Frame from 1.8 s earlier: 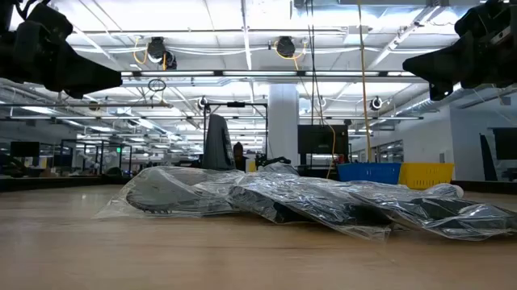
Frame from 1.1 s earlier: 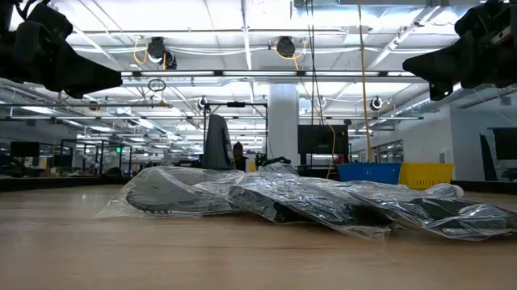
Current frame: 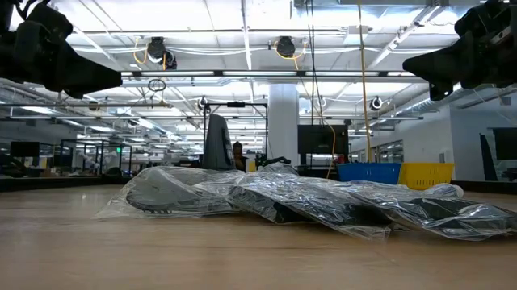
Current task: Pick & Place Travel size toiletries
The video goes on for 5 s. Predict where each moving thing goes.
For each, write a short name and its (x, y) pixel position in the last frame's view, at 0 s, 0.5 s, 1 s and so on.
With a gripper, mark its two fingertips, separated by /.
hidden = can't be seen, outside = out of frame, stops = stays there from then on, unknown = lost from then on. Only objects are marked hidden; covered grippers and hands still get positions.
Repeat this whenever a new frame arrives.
gray toiletry bottle: (218, 151) (218, 151) (218, 151) (218, 151) (218, 151) (218, 151) (218, 151) (218, 151) (222, 150) (225, 149) (245, 108)
robot's left gripper: (126, 82)/(122, 76) (126, 82)/(122, 77) (127, 61)/(124, 49) (141, 64)/(137, 50) (188, 99)/(186, 93) (224, 111)/(228, 107) (222, 120)/(230, 110) (223, 141)/(232, 131) (248, 163)/(256, 160) (252, 164)/(255, 162) (258, 125)/(262, 120)
robot's right gripper: (407, 84)/(406, 85) (407, 74)/(405, 76) (407, 74)/(405, 76) (402, 68)/(401, 70) (390, 81)/(389, 82) (388, 87)/(387, 88) stops

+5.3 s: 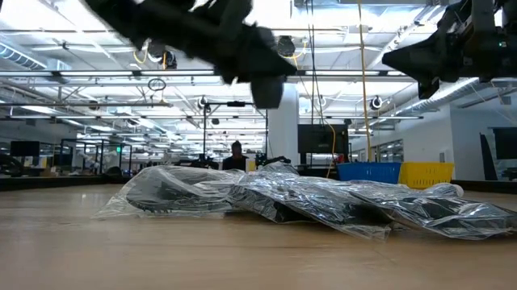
gray toiletry bottle: (263, 68) (282, 41) (301, 13) (299, 14) (297, 15) (297, 16) (298, 19) (323, 50) (353, 87) (390, 119) (399, 130)
robot's left gripper: (289, 76)/(295, 70) (316, 17)/(322, 5) (320, 10)/outside (320, 10)/outside (321, 9)/outside (320, 12)/outside (312, 4)/outside (256, 18)/(261, 6) (260, 26)/(264, 13) stops
robot's right gripper: (386, 73)/(386, 74) (358, 38)/(355, 46) (316, 32)/(314, 44) (296, 17)/(294, 32) (282, 12)/(281, 27) (283, 13)/(281, 27) (284, 16)/(282, 29) (314, 45)/(314, 52) (340, 96)/(348, 98) (382, 130)/(394, 128) (393, 141)/(405, 138)

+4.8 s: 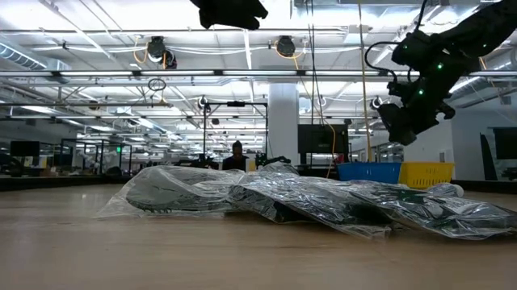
gray toiletry bottle: (398, 126) (400, 135) (399, 137) (401, 147) (414, 162) (419, 172) (421, 176) stops
robot's left gripper: (261, 28)/(266, 17) (261, 28)/(266, 17) (261, 28)/(266, 17) (261, 28)/(266, 16) (261, 28)/(266, 16) (261, 28)/(266, 16) (259, 30)/(265, 18) (247, 43)/(251, 30) (201, 122)/(203, 110) (169, 163)/(172, 145) (170, 180)/(173, 157)
robot's right gripper: (391, 137)/(403, 135) (396, 147)/(408, 143) (395, 147)/(408, 142) (395, 148)/(408, 142) (395, 148)/(408, 142) (395, 147)/(408, 141) (362, 134)/(370, 136) (359, 103)/(353, 111) (371, 63)/(358, 77) (376, 56)/(361, 71) (376, 56)/(360, 71)

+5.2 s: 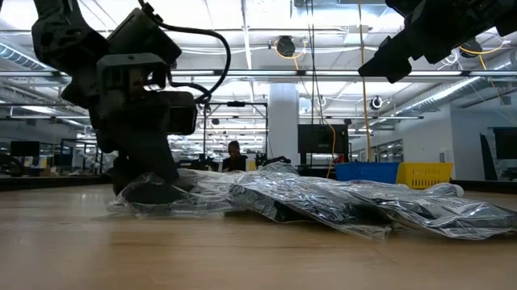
gray brush in plastic wrapper: (178, 193) (171, 192) (196, 148) (133, 71) hidden hidden hidden hidden hidden hidden hidden
black comb in plastic wrapper: (311, 204) (315, 201) (342, 189) (380, 212) stops
black comb in plastic wrapper: (436, 212) (439, 213) (459, 212) (464, 210) stops
robot's left gripper: (169, 206)/(171, 182) (155, 179)/(154, 175) (178, 130)/(178, 129) (121, 56)/(121, 56) outside outside outside outside outside outside outside
robot's right gripper: (375, 55)/(360, 70) (376, 55)/(360, 71) (376, 56)/(360, 71) (376, 55)/(360, 71) (376, 55)/(360, 71) (375, 55)/(360, 71) (375, 54)/(360, 70) (375, 54)/(360, 70) (375, 62)/(360, 77) (369, 84)/(354, 96) (376, 85)/(359, 99)

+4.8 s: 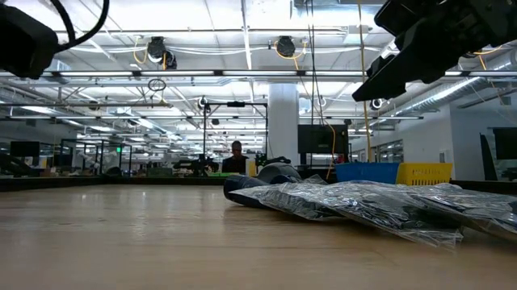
white toothpaste tube: hidden hidden hidden hidden (380, 181) (331, 99) (295, 34) (282, 11) (282, 12) (282, 15) (267, 16)
robot's left gripper: outside (113, 101)/(118, 70) (194, 108)/(198, 85) (216, 118)/(221, 98) (225, 102)/(228, 79) (241, 62)/(244, 39) (244, 39)/(247, 16) (254, 5)/outside (281, 3)/outside outside outside
robot's right gripper: (369, 84)/(354, 96) (377, 126)/(359, 135) (387, 169)/(372, 168) (395, 209)/(380, 202) (394, 199)/(393, 198) (345, 115)/(344, 116) (300, 40)/(300, 41) (288, 27)/(287, 28) (289, 31)/(288, 31) (289, 31)/(289, 32) (297, 35)/(295, 38)

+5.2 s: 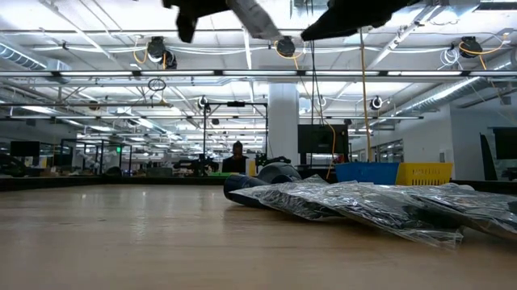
white toothpaste tube: (251, 15) (46, 13) hidden hidden hidden hidden hidden hidden hidden hidden hidden
robot's left gripper: outside outside outside outside outside outside (7, 26)/outside (116, 33)/(117, 19) (153, 43)/(155, 32) (168, 42)/(171, 31) (169, 43)/(172, 31)
robot's right gripper: (309, 33)/(302, 38) (331, 42)/(319, 51) (332, 42)/(320, 51) (340, 62)/(327, 69) (337, 62)/(325, 69) (341, 68)/(328, 74) (364, 110)/(356, 110) (369, 163)/(363, 157) (369, 186)/(364, 177) (365, 208)/(361, 199) (367, 202)/(365, 200)

